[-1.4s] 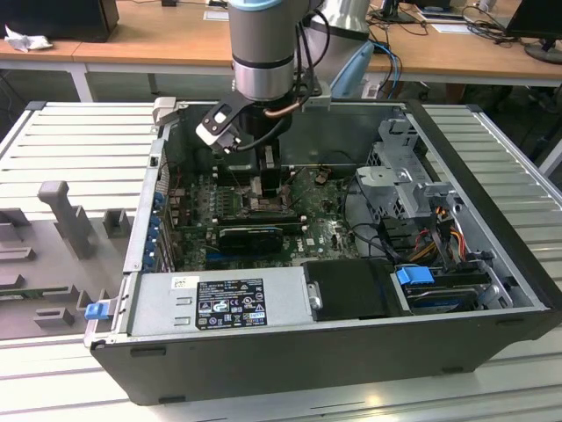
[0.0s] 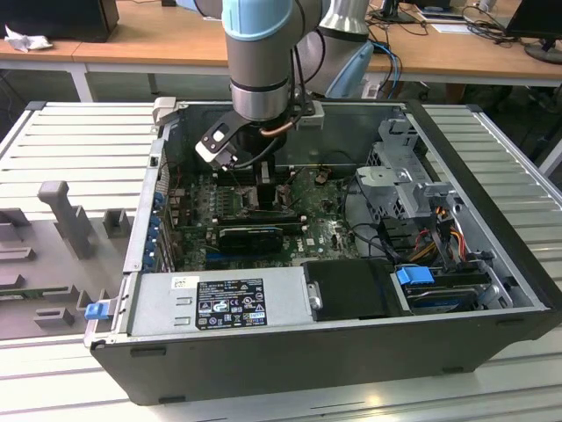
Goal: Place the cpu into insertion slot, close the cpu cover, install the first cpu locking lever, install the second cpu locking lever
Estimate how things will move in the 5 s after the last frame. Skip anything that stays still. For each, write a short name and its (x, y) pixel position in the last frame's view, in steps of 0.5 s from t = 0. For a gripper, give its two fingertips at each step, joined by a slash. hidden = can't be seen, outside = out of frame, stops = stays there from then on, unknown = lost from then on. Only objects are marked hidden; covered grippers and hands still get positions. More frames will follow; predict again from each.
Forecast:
gripper: (266, 209)/(264, 191) (267, 210)/(265, 192) (267, 210)/(265, 192) (267, 211)/(265, 194) (267, 212)/(265, 194) (267, 212)/(265, 193) (267, 212)/(265, 191) (267, 211)/(265, 190) (267, 206)/(266, 189) (267, 197)/(267, 197) (267, 196)/(267, 195)

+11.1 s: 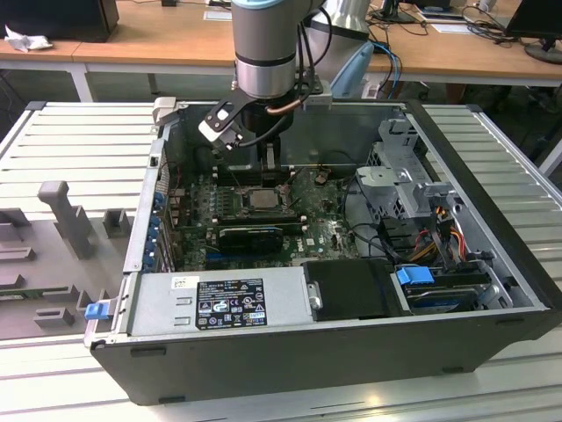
gripper: (269, 187)/(269, 187) (269, 186)/(269, 186) (269, 186)/(269, 185) (269, 185)/(269, 185) (269, 184)/(269, 184) (269, 183)/(269, 183) (269, 182)/(269, 182) (270, 179)/(270, 179) stops

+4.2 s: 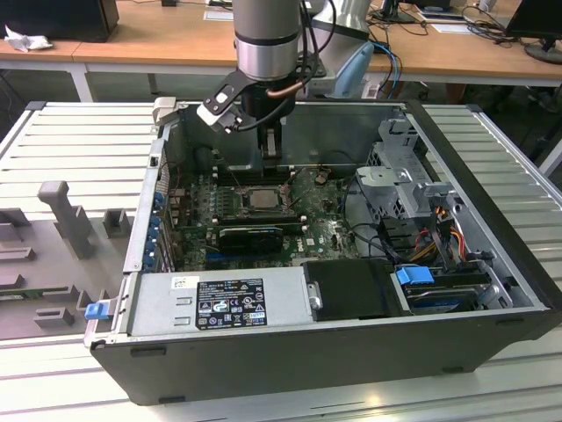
gripper: (270, 177)/(270, 176) (270, 176)/(270, 176) (270, 175)/(270, 175) (270, 174)/(270, 173) (272, 173)/(272, 173) (274, 173)/(274, 173) (276, 173)/(276, 173) (277, 171)/(277, 171) (279, 171)/(279, 171) stops

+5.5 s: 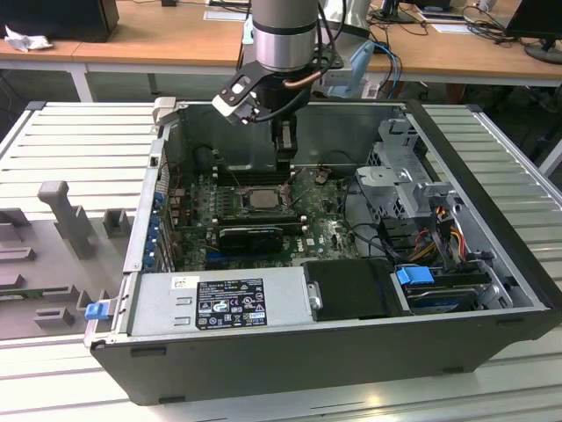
gripper: (283, 171)/(283, 171) (283, 171)/(283, 171) (285, 171)/(285, 171) (286, 171)/(286, 171) (288, 171)/(288, 171) (289, 171)/(289, 170) (292, 171)/(292, 170) (303, 171)/(303, 171) (311, 174)/(310, 173) (317, 175)/(316, 175) (321, 179)/(321, 179)

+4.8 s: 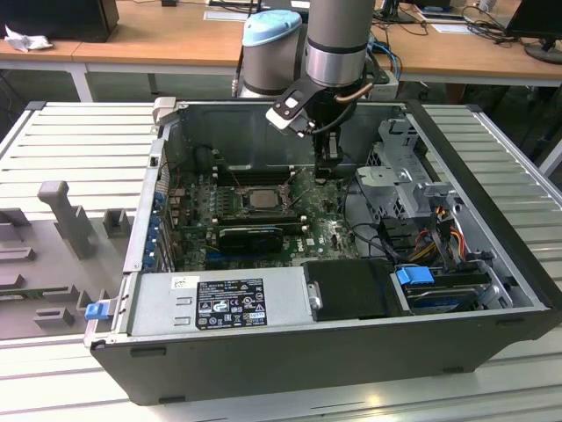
metal CPU socket cover: (298, 187) (296, 186) (295, 185) (293, 183) (290, 182) (288, 182) stops
gripper: (321, 177)/(321, 177) (320, 181)/(320, 181) (316, 181)/(316, 181) (311, 181)/(311, 181) (307, 181)/(307, 181) (304, 181)/(304, 181) (303, 181)/(303, 181) (302, 181)/(302, 181) stops

